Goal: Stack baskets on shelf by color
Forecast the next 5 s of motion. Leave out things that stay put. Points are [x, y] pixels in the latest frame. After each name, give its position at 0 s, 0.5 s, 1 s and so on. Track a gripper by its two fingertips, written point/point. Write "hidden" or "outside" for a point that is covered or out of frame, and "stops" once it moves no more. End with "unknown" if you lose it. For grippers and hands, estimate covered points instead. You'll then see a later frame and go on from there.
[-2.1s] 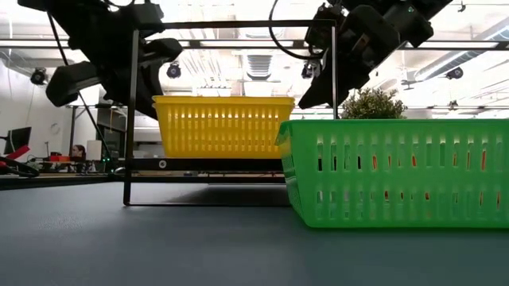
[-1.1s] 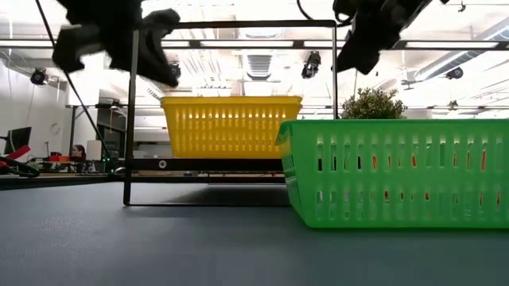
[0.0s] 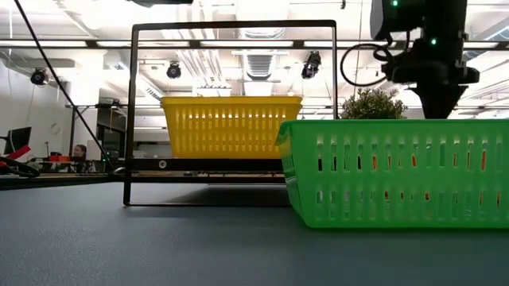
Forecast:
green plastic basket: hidden hidden hidden [440, 129] [385, 75] [314, 80] [251, 98] [250, 113] [252, 119] hidden hidden
robot's right gripper: [431, 127]/[435, 126] [438, 151]/[447, 148] [434, 169]/[439, 167] [428, 135]/[428, 135] [378, 50]/[378, 50] [278, 46]/[278, 46] [245, 85]/[245, 85] [243, 99]/[243, 99] [244, 102]/[245, 102] [241, 95]/[242, 95] [232, 107]/[232, 107]

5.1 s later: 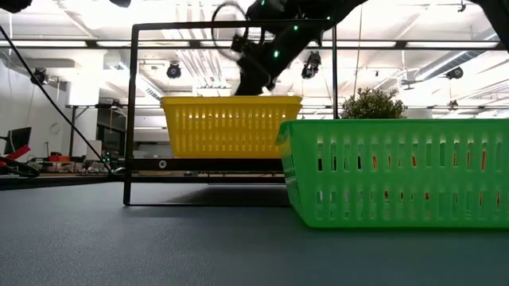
robot's left gripper: outside outside outside outside outside outside outside [170, 14]/[170, 14] [172, 28]/[172, 28] [171, 33]/[171, 33] [167, 40]/[167, 40]
robot's right gripper: [232, 101]/[232, 101] [233, 111]/[233, 111] [235, 112]/[235, 112] [242, 96]/[242, 96] [265, 77]/[265, 77] [263, 98]/[263, 98] [261, 86]/[262, 87] [261, 88]/[261, 87] [259, 104]/[260, 103] [253, 126]/[255, 123] [255, 131]/[256, 126]

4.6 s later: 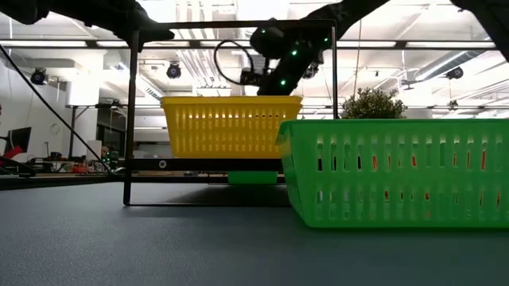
robot's left gripper: [171, 33]/[171, 33] [166, 40]/[166, 40] [165, 35]/[165, 35] [166, 28]/[166, 28] [166, 28]/[166, 28] [166, 28]/[166, 28] [166, 28]/[166, 28] [166, 29]/[166, 29] [185, 12]/[185, 12] [210, 84]/[210, 84] [223, 122]/[223, 122]
robot's right gripper: [252, 129]/[253, 125] [256, 132]/[257, 127] [254, 132]/[256, 127] [254, 130]/[255, 125] [252, 139]/[254, 130] [253, 139]/[256, 128] [253, 139]/[257, 129] [255, 128]/[259, 120] [269, 83]/[270, 83] [280, 71]/[280, 73] [286, 78]/[285, 79]

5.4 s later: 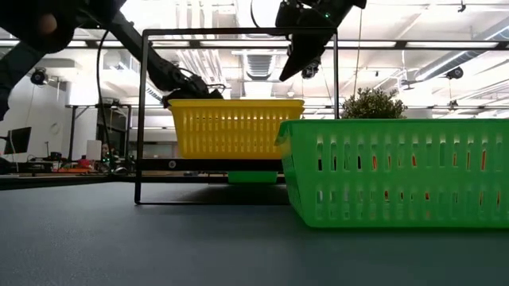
yellow plastic basket: [236, 129] [238, 128] [240, 127] [241, 126] [261, 126] [287, 126] [315, 127] [344, 128] [350, 128] [363, 129] [373, 127]
green plastic basket: [252, 168] [252, 168] [252, 168] [252, 168] [252, 168] [250, 164] [246, 159] [242, 153] [236, 153] [241, 151] [234, 160]
green plastic basket: [404, 173] [404, 173] [404, 173] [406, 173] [407, 172] [415, 172] [427, 172] [438, 172] [441, 172] [453, 172] [455, 172]
red plastic basket: hidden hidden hidden hidden hidden hidden hidden [284, 138] [286, 138] [294, 138] [298, 138]
black metal-framed shelf: [239, 133] [239, 133] [241, 131] [242, 130] [264, 130] [286, 131] [305, 133] [324, 134] [328, 134] [336, 135] [337, 135]
robot's left gripper: [232, 132]/[232, 132] [236, 138]/[236, 138] [237, 139]/[237, 139] [235, 139]/[235, 139] [235, 140]/[235, 140] [237, 140]/[237, 140] [241, 137]/[241, 137] [243, 133]/[243, 133] [243, 133]/[243, 133] [245, 130]/[245, 130] [241, 125]/[241, 125]
robot's right gripper: [282, 77]/[281, 78] [277, 86]/[277, 86] [272, 102]/[272, 102] [266, 122]/[268, 121] [256, 133]/[259, 128] [254, 138]/[258, 132] [253, 138]/[257, 133] [250, 147]/[253, 141] [247, 146]/[248, 143] [248, 147]/[248, 147] [249, 142]/[249, 142]

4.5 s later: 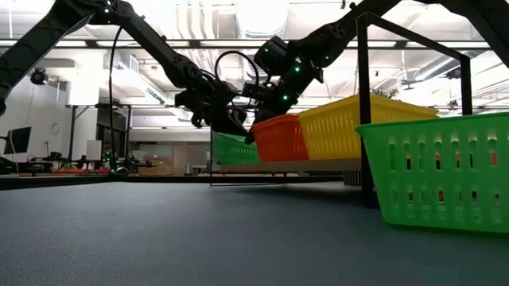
yellow plastic basket: [363, 129] [373, 127] [382, 125] stops
green plastic basket: [241, 151] [234, 160] [227, 169] [226, 171] [226, 171] [224, 170] [213, 163] [185, 128] [200, 70] [220, 101] [239, 132]
robot's left gripper: [245, 130]/[245, 130] [241, 125]/[241, 125] [218, 121]/[218, 121] [202, 146]/[200, 147] [201, 152]/[194, 154] [197, 157]/[189, 159] [193, 165]/[189, 166] [182, 113]/[182, 113] [197, 36]/[197, 36] [240, 95]/[240, 95] [248, 123]/[246, 125]
robot's right gripper: [248, 147]/[248, 147] [249, 142]/[249, 142] [254, 127]/[254, 127] [290, 68]/[290, 68] [310, 65]/[310, 65] [311, 67]/[311, 67] [311, 67]/[311, 67] [313, 68]/[313, 68] [316, 71]/[316, 71] [323, 76]/[323, 76] [323, 77]/[323, 77]

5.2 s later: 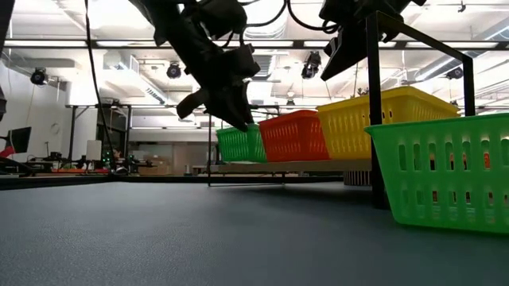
yellow plastic basket: [385, 125] [385, 125] [383, 125] [381, 126] [370, 128] [363, 130] stops
black metal-framed shelf: [340, 134] [340, 134] [339, 135] [339, 135] [334, 137] stops
robot's left gripper: [249, 122]/[244, 127] [220, 104]/[216, 108] [210, 115]/[210, 115] [200, 111]/[200, 111] [215, 113]/[215, 113] [210, 109]/[210, 109] [223, 122]/[223, 122] [232, 141]/[232, 141] [232, 141]/[232, 141] [230, 132]/[230, 132] [239, 97]/[239, 97]
robot's right gripper: [324, 77]/[324, 77] [327, 80]/[327, 80] [326, 79]/[326, 79] [326, 78]/[326, 78] [326, 79]/[326, 79] [321, 81]/[321, 81] [294, 107]/[294, 107] [295, 134]/[295, 134] [305, 135]/[305, 135] [315, 116]/[315, 116] [338, 61]/[338, 61]

